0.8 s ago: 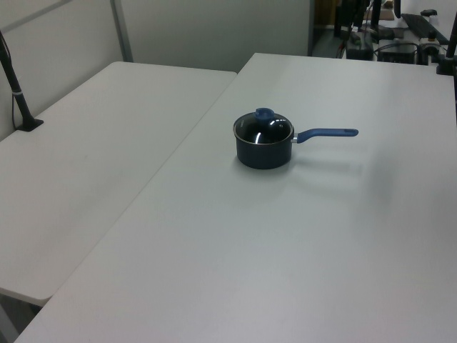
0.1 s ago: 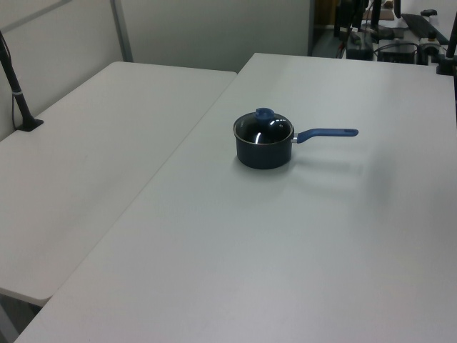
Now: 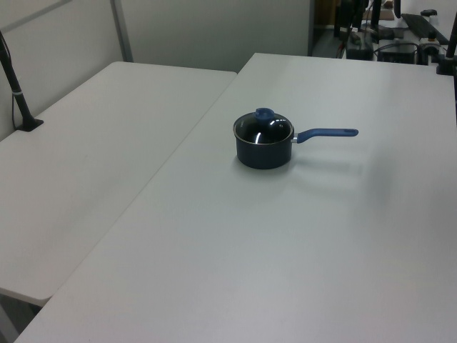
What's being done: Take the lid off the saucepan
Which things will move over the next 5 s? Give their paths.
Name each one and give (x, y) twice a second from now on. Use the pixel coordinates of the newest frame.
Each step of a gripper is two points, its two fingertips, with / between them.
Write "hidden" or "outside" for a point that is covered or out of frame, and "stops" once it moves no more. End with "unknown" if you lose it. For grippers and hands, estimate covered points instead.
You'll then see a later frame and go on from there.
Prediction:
glass lid with blue knob: (264, 127) (264, 127) (264, 127) (264, 127) (264, 127) (264, 127) (264, 124) (276, 110) (326, 89) (385, 101) (374, 133)
gripper: (356, 28)/(344, 41) (356, 29)/(343, 41) (345, 38)/(331, 49) (296, 70)/(279, 77) (275, 101)/(257, 109) (273, 111)/(255, 122) (268, 116)/(254, 124) (267, 108)/(254, 114) (327, 68)/(319, 76) (387, 92)/(385, 100) (367, 129)/(365, 139)

